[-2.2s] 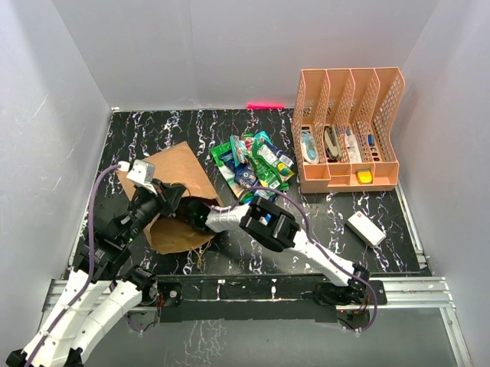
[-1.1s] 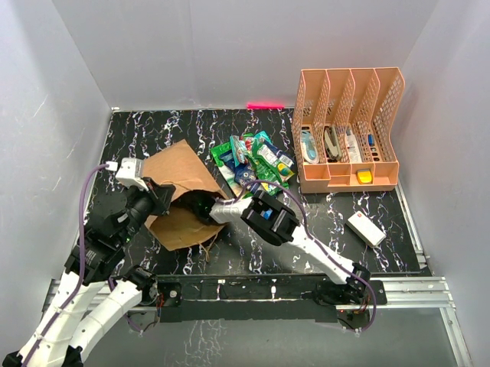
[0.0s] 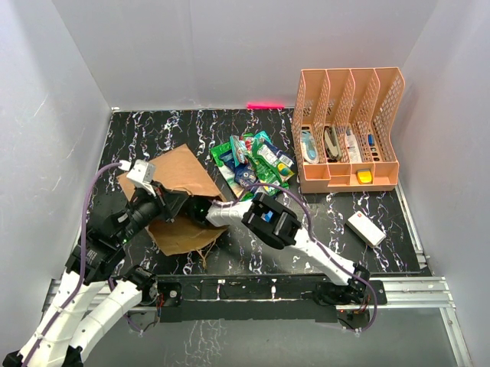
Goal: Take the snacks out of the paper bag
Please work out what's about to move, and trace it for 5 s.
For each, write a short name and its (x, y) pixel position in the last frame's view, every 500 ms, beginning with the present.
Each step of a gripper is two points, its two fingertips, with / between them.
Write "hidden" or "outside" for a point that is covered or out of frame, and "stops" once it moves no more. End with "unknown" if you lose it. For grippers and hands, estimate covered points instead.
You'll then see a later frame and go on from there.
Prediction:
brown paper bag: (174, 199) (170, 196) (178, 195) (178, 207) (168, 200) (165, 199) (170, 197) (168, 197) (169, 197) (170, 194) (169, 178)
robot's left gripper: (188, 193)/(188, 193) (193, 198)/(193, 198) (175, 192)/(176, 192) (174, 189)/(174, 189) (188, 192)/(188, 192) (183, 191)/(183, 191) (163, 189)/(163, 189) (166, 186)/(166, 186) (175, 184)/(176, 184) (174, 190)/(175, 189) (156, 199)/(156, 199)
robot's right gripper: (163, 181)/(162, 161) (161, 173)/(161, 160) (181, 167)/(181, 166) (181, 181)/(181, 179) (170, 187)/(175, 169) (176, 186)/(176, 168) (202, 199)/(201, 190) (204, 215)/(219, 194) (214, 201)/(234, 190) (212, 186)/(215, 184) (189, 160)/(190, 159)

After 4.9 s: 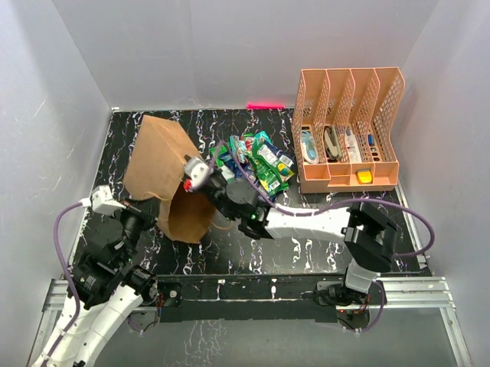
brown paper bag: (170, 177) (165, 183) (171, 192) (173, 191) (175, 191) (177, 190) (175, 189) (175, 194) (177, 194) (187, 184) (194, 165)
red snack packet: hidden hidden hidden hidden hidden hidden hidden hidden (188, 207) (220, 202) (279, 182)
robot's left gripper: (158, 196)/(158, 196) (154, 193)/(154, 193) (165, 190)/(166, 190) (170, 186)/(170, 186) (172, 183)/(172, 183) (173, 183)/(173, 183) (176, 183)/(177, 183) (169, 182)/(169, 182) (166, 175)/(167, 175) (170, 148)/(170, 148) (169, 108)/(170, 107)
robot's right gripper: (185, 157)/(186, 155) (201, 172)/(203, 171) (213, 205)/(233, 183) (193, 261)/(193, 240) (172, 231)/(170, 208) (172, 220)/(167, 202) (166, 198)/(161, 183) (177, 194)/(177, 193) (187, 215)/(187, 214) (230, 202)/(231, 201) (283, 183)/(284, 183)

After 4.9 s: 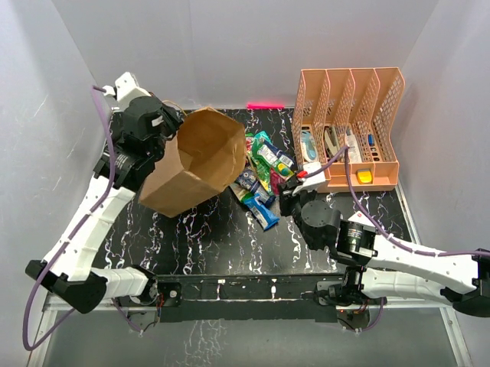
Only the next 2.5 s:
brown paper bag: (194, 163) (191, 180) (179, 184) stops
red snack packet: (277, 182) (287, 185) hidden (283, 203) (290, 206) (296, 209)
robot's left gripper: (172, 109)/(172, 109) (145, 146)/(145, 146) (122, 159)/(123, 158) (108, 170)/(132, 152) (99, 164)/(128, 145) (99, 136)/(133, 124)
robot's right gripper: (279, 183)/(280, 183) (290, 185)/(291, 185) (285, 184)/(287, 184) (271, 186)/(285, 184) (254, 175)/(281, 171) (294, 144)/(325, 136)

